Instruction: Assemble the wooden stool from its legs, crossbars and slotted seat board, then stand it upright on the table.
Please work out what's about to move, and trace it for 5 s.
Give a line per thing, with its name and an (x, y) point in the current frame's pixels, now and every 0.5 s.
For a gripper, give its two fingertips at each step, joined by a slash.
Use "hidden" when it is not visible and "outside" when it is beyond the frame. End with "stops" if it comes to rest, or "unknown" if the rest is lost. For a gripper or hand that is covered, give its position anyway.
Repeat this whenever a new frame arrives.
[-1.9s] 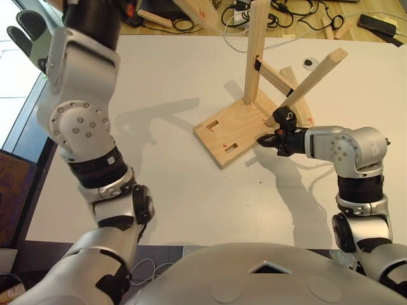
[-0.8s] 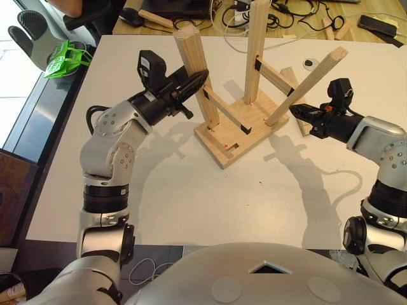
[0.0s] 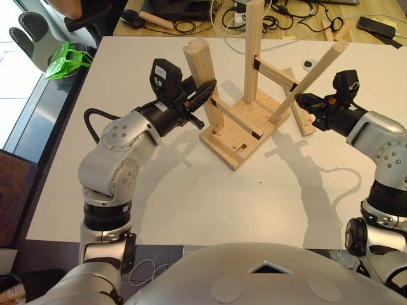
wooden stool seat with two legs: (260, 102) (260, 100) (258, 99) (244, 83) (239, 77) (246, 75) (246, 72) (238, 69) stops
wooden leg with crossbar: (212, 93) (209, 90) (213, 95) (200, 87) (194, 85) (203, 85) (208, 82) (202, 76) stops
left gripper: (204, 74)/(216, 81) (200, 71)/(212, 78) (205, 77)/(216, 85) (189, 72)/(203, 76) (181, 71)/(195, 75) (190, 72)/(205, 75) (193, 70)/(209, 72) (181, 60)/(200, 61) (153, 19)/(189, 19) (129, 0)/(172, 0) (119, 0)/(161, 0)
right gripper: (295, 97)/(297, 95) (296, 96)/(298, 94) (297, 95)/(299, 93) (300, 91)/(302, 89) (301, 88)/(303, 87) (301, 85)/(303, 83) (308, 79)/(311, 76) (318, 73)/(321, 71) (324, 93)/(326, 90) (321, 121)/(323, 119) (314, 128)/(316, 125)

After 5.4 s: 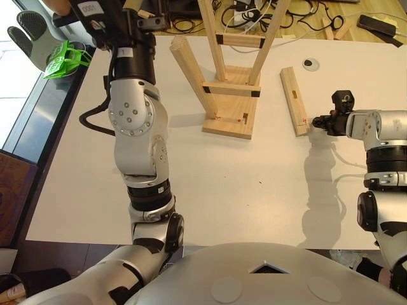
slotted wooden leg marked 4: (294, 101) (294, 101) (295, 101) (295, 100) (292, 101) (292, 101) (292, 100) (291, 100) (293, 92) (296, 93) (295, 113)
right gripper: (312, 123)/(314, 121) (312, 124)/(311, 118) (311, 123)/(309, 114) (305, 116)/(303, 108) (300, 114)/(295, 110) (296, 118)/(285, 116) (298, 124)/(284, 122) (300, 123)/(288, 125) (303, 111)/(293, 115) (305, 112)/(295, 115) (306, 138)/(294, 137)

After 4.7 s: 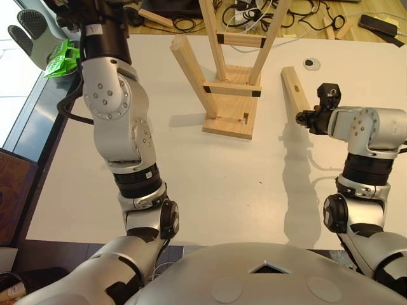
slotted wooden leg marked 4: (297, 97) (294, 121) (294, 123) (291, 123) (310, 79) hidden hidden hidden (215, 3) (208, 5) (209, 25)
right gripper: (306, 116)/(296, 118) (306, 149)/(293, 147) (298, 145)/(282, 140) (297, 139)/(284, 139) (314, 103)/(300, 105) outside outside outside (221, 0)/(234, 0) (228, 16)/(249, 2) outside

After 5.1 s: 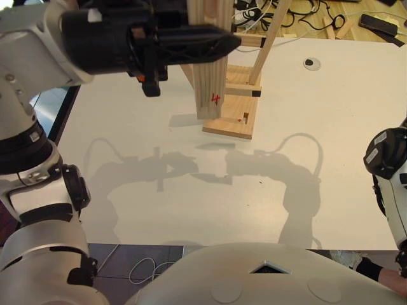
wooden leg with crossbar: (200, 78) (200, 78) (200, 78) (200, 78) (200, 78) (200, 78) (200, 78) (200, 78) (200, 78) (202, 78) (210, 81)
slotted wooden leg marked 4: (211, 32) (214, 54) (224, 67) (228, 74) (228, 76) (229, 75) (229, 75) (230, 77) (250, 26) hidden hidden
left gripper: (237, 29)/(241, 41) (238, 71)/(242, 86) (244, 88)/(247, 103) (247, 101)/(249, 115) (246, 103)/(248, 118) (247, 102)/(248, 117) (247, 103)/(249, 118) (243, 79)/(249, 112) outside (149, 28)/(177, 30) (155, 34)/(183, 37)
right gripper: outside (303, 0)/(319, 0) (250, 1)/(264, 3) (221, 8)/(237, 14) (218, 16)/(230, 22) (208, 17)/(217, 26) (207, 18)/(215, 27) (209, 20)/(216, 29) outside outside outside

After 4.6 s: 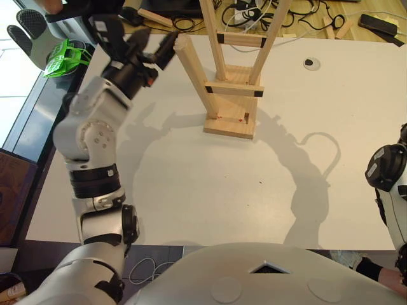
wooden leg with crossbar: (202, 78) (212, 81) (221, 85) (231, 89) stops
slotted wooden leg marked 4: hidden hidden hidden (312, 3) (322, 13) (333, 23) (336, 28) (334, 28) (333, 30) (330, 39) (326, 49)
left gripper: (149, 28)/(177, 30) (156, 36)/(184, 39) (163, 44)/(191, 47) (169, 51)/(198, 56) (166, 45)/(195, 48) (162, 39)/(191, 41) (161, 36)/(190, 38) (160, 35)/(190, 37) stops
right gripper: outside outside outside outside outside (356, 0)/(368, 0) (355, 0)/(366, 0) (353, 0)/(365, 0) (351, 2)/(363, 1) (346, 10)/(358, 9) (337, 24)/(349, 23)

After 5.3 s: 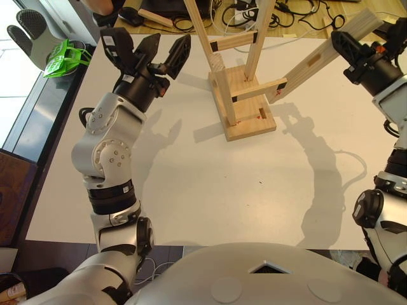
wooden leg with crossbar: (231, 89) (231, 89) (231, 89) (231, 89) (231, 89) (231, 89) (234, 89) (237, 89) (240, 89) stops
slotted wooden leg marked 4: (324, 55) (315, 65) (314, 68) (313, 68) (312, 68) (308, 66) (309, 66) (311, 66) (313, 66) (311, 67) (309, 69)
right gripper: (332, 32)/(343, 31) (322, 43)/(334, 41) (321, 44)/(332, 43) (320, 45)/(332, 43) (319, 45)/(330, 44) (314, 44)/(326, 42) (315, 44)/(326, 42) (317, 43)/(328, 42) (318, 43)/(330, 41) (315, 46)/(327, 44) (311, 49)/(322, 47)

